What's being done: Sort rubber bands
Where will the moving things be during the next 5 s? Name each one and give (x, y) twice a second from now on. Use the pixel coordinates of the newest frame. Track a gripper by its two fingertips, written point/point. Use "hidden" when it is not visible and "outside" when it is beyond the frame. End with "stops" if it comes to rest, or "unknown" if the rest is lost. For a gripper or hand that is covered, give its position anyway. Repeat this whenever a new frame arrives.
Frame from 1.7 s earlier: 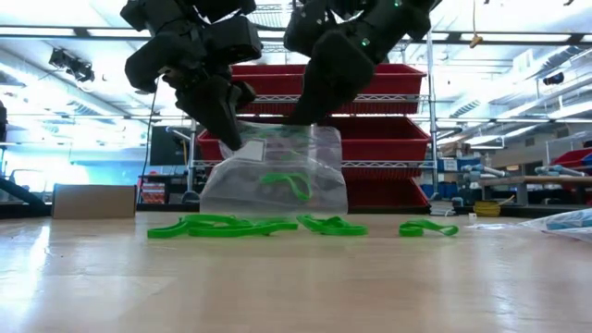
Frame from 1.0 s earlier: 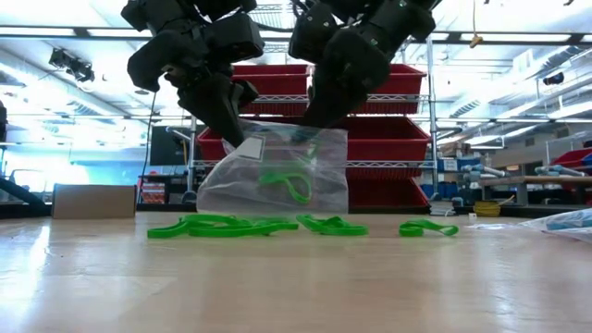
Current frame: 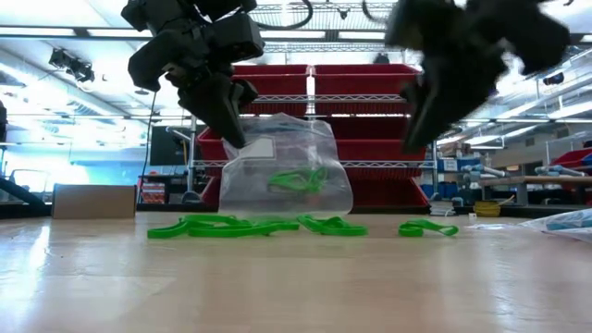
green rubber band: (428, 228) (420, 225) (412, 222) (403, 219) (339, 96) (293, 76) (292, 109) (306, 140) (302, 178) stops
green rubber band: (321, 224) (321, 224) (321, 224) (321, 224) (321, 224) (321, 224) (321, 224) (321, 224) (321, 224) (321, 224) (322, 210)
green rubber band: (331, 223) (331, 223) (331, 223) (331, 223) (331, 223) (331, 223) (331, 223) (331, 223) (331, 223) (331, 223) (331, 211)
robot's right gripper: (410, 149)/(403, 150) (429, 201)/(419, 203) (426, 239)/(416, 239) (383, 234)/(383, 234) (324, 70)/(324, 70) (278, 88)/(278, 88) (275, 129)/(275, 129) (298, 132)/(298, 132) (319, 98)/(317, 101) (358, 137)/(352, 141) (332, 240)/(329, 238)

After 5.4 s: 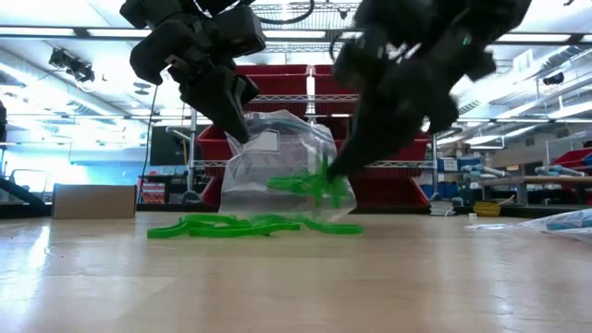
green rubber band: (323, 182) (330, 112) (322, 143) (307, 223) (303, 238) stops
green rubber band: (331, 187) (335, 106) (341, 110) (321, 198) (312, 225) stops
green rubber band: (331, 227) (331, 227) (331, 227) (331, 227) (331, 227) (328, 226) (325, 226) (317, 220) (317, 186) (327, 81) (306, 83)
robot's right gripper: (326, 183)/(325, 183) (325, 75)/(325, 75) (332, 103)/(331, 104) (335, 101)/(335, 101) (375, 132)/(371, 134) (345, 243)/(338, 239) (332, 187)/(328, 187) (340, 240)/(336, 237) (343, 233)/(343, 233) (316, 51)/(316, 51) (285, 60)/(285, 60)

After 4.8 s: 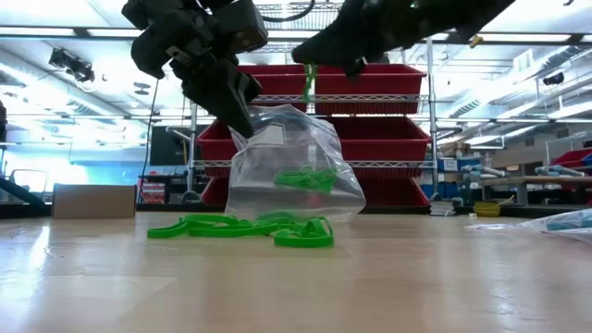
clear plastic zip bag: (292, 165) (293, 165) (300, 164) (300, 164) (300, 164) (302, 162) (302, 158) (303, 147) (304, 135) (308, 129) (313, 125)
green rubber band: (301, 181) (302, 180) (307, 176) (307, 177) (307, 176) (310, 172) (304, 174) (293, 173) (282, 172) (281, 170) (287, 166)
green rubber band: (319, 179) (320, 179) (326, 174) (327, 176) (325, 176) (327, 173) (324, 172) (313, 166) (302, 160) (302, 157) (308, 156)
green rubber band: (310, 177) (311, 176) (316, 172) (317, 173) (316, 173) (319, 170) (316, 168) (308, 160) (299, 153) (298, 149) (301, 148)
green rubber band: (309, 82) (302, 85) (302, 88) (296, 112) (299, 117) (300, 117) (302, 114) (310, 110) (318, 106) (326, 104) (334, 102)
robot's left gripper: (250, 133)/(249, 133) (251, 133)/(250, 132) (256, 129)/(256, 128) (258, 131)/(257, 130) (260, 130)/(260, 130) (264, 120)/(264, 120) (261, 121)/(260, 121) (273, 85)/(272, 86) (301, 65)/(300, 65) (315, 71)/(315, 72) (314, 72)/(314, 73)
robot's right gripper: (294, 56)/(294, 56) (284, 59)/(284, 59) (283, 64)/(283, 64) (276, 89)/(276, 89) (282, 102)/(282, 102) (277, 92)/(277, 92) (284, 103)/(284, 103) (296, 104)/(296, 104) (289, 89)/(289, 89) (321, 93)/(314, 102) (330, 86)/(320, 99)

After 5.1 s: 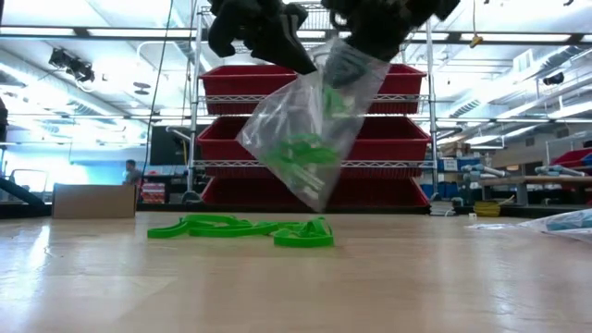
clear plastic zip bag: (314, 125) (300, 138) (279, 139) (269, 141) (265, 150) (260, 160) (262, 153) (265, 147) (269, 143) (275, 140) (282, 130)
green rubber band: (289, 166) (278, 184) (258, 185) (249, 186) (248, 196) (248, 206) (251, 202) (254, 197) (249, 197) (256, 195) (265, 187)
green rubber band: (309, 155) (304, 177) (282, 181) (273, 183) (274, 193) (276, 203) (279, 196) (282, 190) (281, 190) (289, 187) (302, 176)
green rubber band: (302, 148) (296, 170) (273, 172) (264, 175) (266, 187) (268, 199) (272, 193) (275, 188) (273, 187) (280, 183) (290, 172)
green rubber band: (311, 227) (311, 227) (311, 227) (315, 227) (322, 228) (328, 228) stops
green rubber band: (336, 102) (325, 147) (301, 158) (291, 164) (291, 179) (291, 193) (294, 187) (297, 180) (295, 178) (302, 174) (316, 160)
green rubber band: (273, 225) (273, 225) (273, 225) (273, 225) (275, 225) (276, 225) (304, 167) (332, 109) (319, 67) (301, 64) (311, 95)
robot's left gripper: (313, 73)/(313, 73) (291, 94)/(290, 95) (273, 95)/(272, 95) (250, 116)/(250, 116) (252, 128)/(252, 128) (253, 125)/(253, 125) (258, 118)/(257, 118) (251, 103)/(250, 103) (255, 104)/(254, 104) (258, 98)/(257, 98) (264, 88)/(264, 87)
robot's right gripper: (329, 74)/(320, 86) (366, 35)/(358, 46) (371, 100)/(361, 112) (328, 186)/(320, 191) (313, 216)/(309, 217) (294, 239)/(293, 238) (303, 201)/(303, 201) (329, 114)/(329, 114) (302, 17)/(302, 17) (289, 42)/(289, 42) (297, 67)/(297, 67)

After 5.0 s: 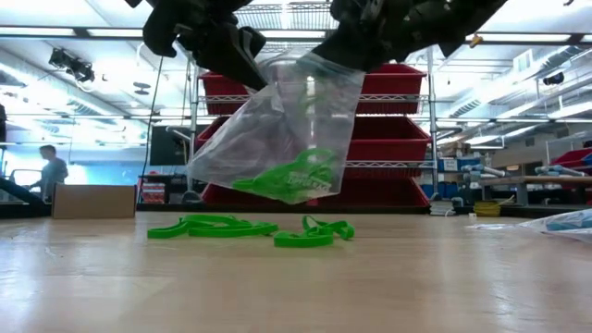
clear plastic zip bag: (282, 130) (276, 137) (272, 142) (263, 144) (261, 144) (261, 144) (270, 141) (277, 137) (280, 132) stops
green rubber band: (265, 187) (250, 190) (250, 195) (237, 193) (234, 192) (233, 192) (246, 192) (255, 190) (256, 183) stops
green rubber band: (302, 176) (284, 182) (282, 190) (263, 191) (259, 191) (258, 191) (274, 188) (286, 183) (291, 177) (285, 178) (286, 179)
green rubber band: (290, 172) (276, 179) (272, 186) (255, 188) (251, 189) (251, 189) (266, 186) (277, 182) (281, 175) (275, 175) (276, 177)
green rubber band: (328, 228) (328, 228) (328, 228) (327, 228) (321, 227) (314, 226) (315, 105) (314, 46) (311, 79) (300, 111) (287, 169)
green rubber band: (316, 160) (296, 174) (291, 181) (272, 184) (267, 185) (266, 185) (283, 181) (296, 176) (301, 170) (294, 172) (294, 173)
green rubber band: (311, 95) (294, 145) (290, 170) (269, 175) (265, 177) (264, 178) (283, 173) (296, 167) (299, 160) (291, 163) (283, 167)
robot's right gripper: (297, 67)/(297, 67) (310, 68)/(308, 79) (374, 73)/(364, 83) (347, 228)/(338, 230) (323, 213)/(316, 218) (311, 240)/(309, 240) (314, 145)/(314, 145) (308, 39)/(308, 39) (297, 88)/(297, 88) (299, 81)/(298, 83) (344, 38)/(339, 46)

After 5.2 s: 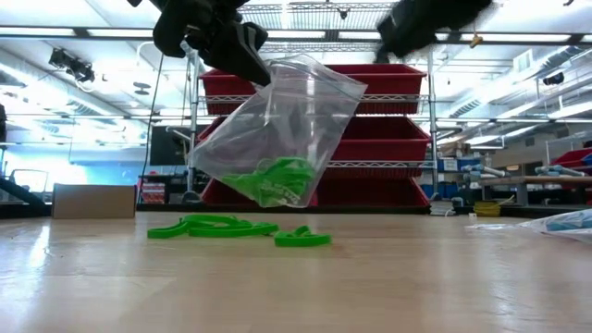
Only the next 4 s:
clear plastic zip bag: (280, 132) (266, 138) (260, 137) (253, 137) (256, 136) (265, 135) (269, 134) (269, 133) (275, 127)
green rubber band: (254, 186) (240, 186) (237, 187) (233, 188) (235, 190) (242, 191) (243, 191) (243, 191) (243, 183)
green rubber band: (288, 179) (256, 185) (250, 186) (243, 187) (251, 187) (268, 185) (275, 184) (277, 184) (268, 178)
green rubber band: (278, 178) (251, 181) (244, 182) (238, 183) (245, 183) (260, 182) (266, 181) (266, 181) (260, 175)
green rubber band: (302, 238) (302, 238) (286, 234) (270, 230) (273, 161) (290, 48) (294, 31) (297, 55) (305, 69)
green rubber band: (287, 170) (256, 177) (249, 177) (242, 177) (252, 177) (272, 175) (280, 173) (280, 171) (273, 167)
green rubber band: (296, 173) (262, 180) (254, 181) (247, 181) (257, 180) (277, 179) (286, 176) (287, 176) (279, 171)
green rubber band: (279, 167) (252, 175) (245, 174) (238, 174) (248, 173) (269, 172) (283, 168) (285, 167) (275, 164)
robot's right gripper: (389, 39)/(376, 50) (355, 230)/(340, 228) (307, 221)/(301, 219) (285, 207)/(283, 206) (259, 262)/(259, 261) (260, 94)/(260, 94) (279, 13)/(279, 13) (284, 60)/(284, 60) (287, 71)/(287, 71)

